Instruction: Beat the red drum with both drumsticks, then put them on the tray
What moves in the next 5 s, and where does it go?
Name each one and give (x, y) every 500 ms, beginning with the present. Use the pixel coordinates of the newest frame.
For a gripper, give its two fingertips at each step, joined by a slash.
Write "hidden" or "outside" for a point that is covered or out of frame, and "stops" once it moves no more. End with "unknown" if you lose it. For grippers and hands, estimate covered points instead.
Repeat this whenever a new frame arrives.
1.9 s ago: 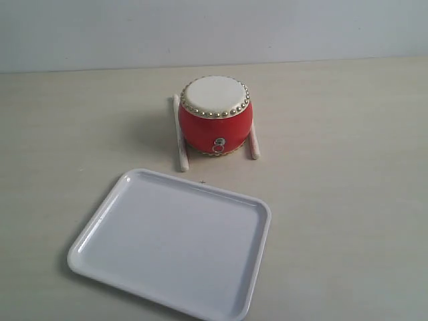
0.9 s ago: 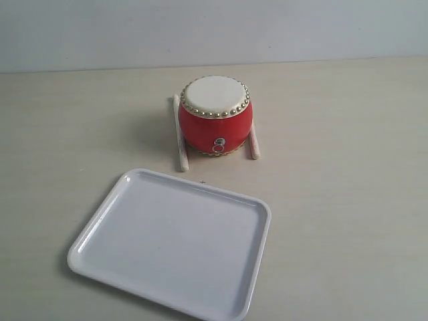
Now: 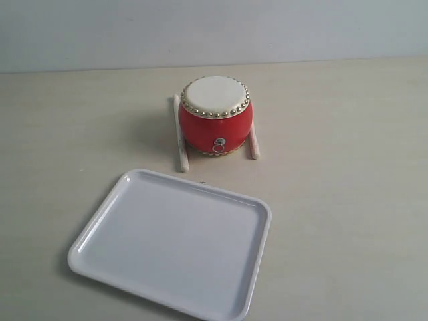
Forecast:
robot's right gripper: outside (338, 83)/(338, 83) (295, 136)/(304, 133) (301, 148)/(311, 146) (297, 136)/(307, 134) (298, 136)/(308, 134) (282, 131)/(292, 129) (251, 138)/(268, 135) (252, 143)/(268, 140) (251, 143)/(268, 141) (255, 145)/(272, 142)

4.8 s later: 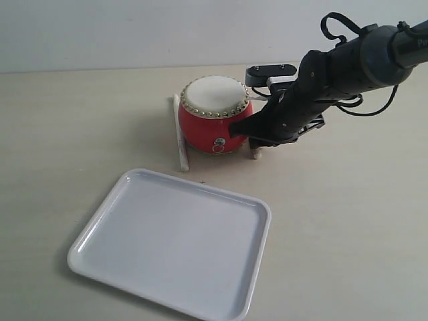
red drum: (215, 116) (215, 116) (215, 116) (215, 116) (215, 116) (215, 116) (215, 116) (215, 116) (215, 116) (207, 119) (204, 120)
white drumstick: (251, 125) (250, 126) (250, 126) (249, 126) (249, 126) (249, 126) (249, 126) (249, 126) (249, 126) (249, 124) (261, 88)
white drumstick: (180, 133) (180, 133) (180, 133) (180, 133) (180, 133) (180, 133) (180, 133) (180, 133) (180, 133) (171, 134) (153, 134)
robot's right gripper: (251, 144)/(268, 142) (260, 144)/(277, 141) (263, 135)/(279, 129) (262, 138)/(276, 129) (262, 141)/(277, 131) (262, 154)/(277, 143) (260, 150)/(275, 140) (259, 150)/(275, 140) (259, 150)/(275, 141) (265, 152)/(272, 148) (282, 121)/(291, 117)

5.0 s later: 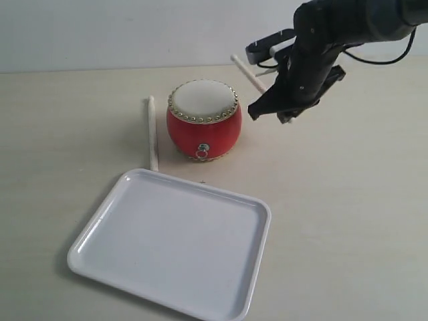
white drumstick: (261, 88) (320, 5) (342, 7) (370, 10) (364, 9) (364, 11) (364, 11) (364, 11) (364, 11) (363, 11) (351, 18)
white drumstick: (153, 134) (153, 134) (153, 134) (153, 134) (153, 134) (153, 134) (153, 134) (153, 134) (153, 134) (153, 134) (125, 118)
robot's left gripper: outside outside outside outside (78, 138)/(98, 135) (110, 130)/(137, 123) (132, 152)/(159, 148) (136, 167)/(162, 166) (137, 164)/(163, 162) (134, 165)/(160, 163) (138, 163)/(149, 163)
robot's right gripper: (282, 121)/(291, 117) (336, 35)/(346, 29) (370, 46)/(382, 41) (381, 52)/(395, 47) (375, 48)/(388, 44) (375, 52)/(389, 47) stops

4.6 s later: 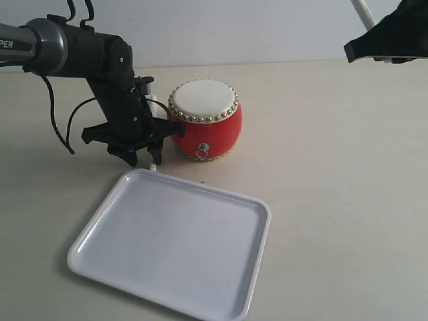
white drumstick: (363, 11) (348, 19) (333, 27) (298, 66) (258, 113) (256, 75) (256, 65) (253, 42) (242, 48) (231, 51) (276, 9)
white drumstick: (152, 134) (119, 115) (85, 95) (73, 101) (66, 114) (70, 112) (100, 109) (140, 113) (135, 121) (120, 106) (136, 151)
robot's left gripper: (134, 165)/(160, 163) (136, 162)/(146, 161) (71, 126)/(82, 125) (40, 168)/(53, 169) (41, 165)/(53, 166) (45, 164)/(57, 165) (56, 149)/(68, 152) (112, 178)/(121, 184) (87, 158)/(97, 163) (88, 157)/(97, 161) (96, 202)/(105, 208)
robot's right gripper: (375, 52)/(388, 48) (375, 52)/(388, 48) (361, 57)/(373, 53) (312, 128)/(323, 124) (286, 140)/(296, 137) (291, 141)/(302, 137) (291, 75)/(302, 71) (293, 74)/(304, 70) (270, 115)/(281, 111) (269, 96)/(279, 91) (299, 59)/(311, 55)

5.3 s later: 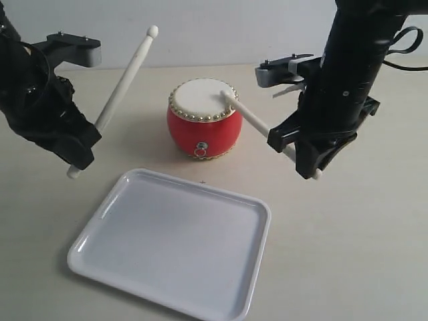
white drumstick: (271, 134) (290, 16) (257, 120) (297, 32) (287, 27) (233, 161) (206, 209) (192, 213) (185, 218) stops
white drumstick: (112, 102) (151, 154) (138, 89) (149, 139) (131, 94) (34, 78) (2, 81) (2, 82) (10, 94) (31, 113) (48, 124)
robot's left gripper: (79, 161)/(88, 166) (119, 206)/(127, 211) (105, 141)/(114, 146) (116, 179)/(125, 183) (116, 170)/(124, 174) (9, 104)/(21, 106) (6, 121)/(19, 122) (6, 121)/(19, 122) (22, 137)/(34, 136) (79, 210)/(87, 209) (94, 212)/(101, 215)
robot's right gripper: (303, 174)/(313, 169) (314, 57)/(326, 53) (285, 174)/(295, 170) (317, 53)/(329, 47) (319, 50)/(331, 45) (280, 205)/(287, 195) (244, 224)/(248, 213) (245, 235)/(249, 224) (244, 234)/(252, 216) (121, 116)/(153, 101) (62, 147)/(101, 129)

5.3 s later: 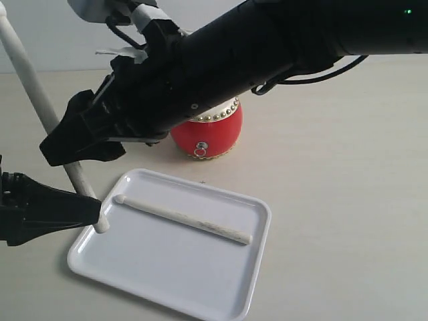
white drumstick: (49, 119) (51, 112) (113, 97) (199, 139) (185, 219) (177, 236) (174, 239) (173, 242) stops
robot's left gripper: (97, 211)/(103, 214) (99, 207)/(105, 211) (96, 191)/(117, 201) (76, 154)/(76, 154) (9, 93)/(9, 93) (7, 93)/(8, 93) (7, 93)/(8, 93) (7, 93)/(8, 93) outside outside outside
robot's right gripper: (49, 157)/(88, 138) (51, 166)/(68, 156) (108, 101)/(119, 98) (219, 179)/(226, 171) (202, 245)/(204, 234) (187, 241)/(190, 230) (193, 252)/(197, 242) (190, 255)/(197, 238) (149, 145)/(149, 145) (288, 77)/(289, 77) (328, 104)/(328, 104)

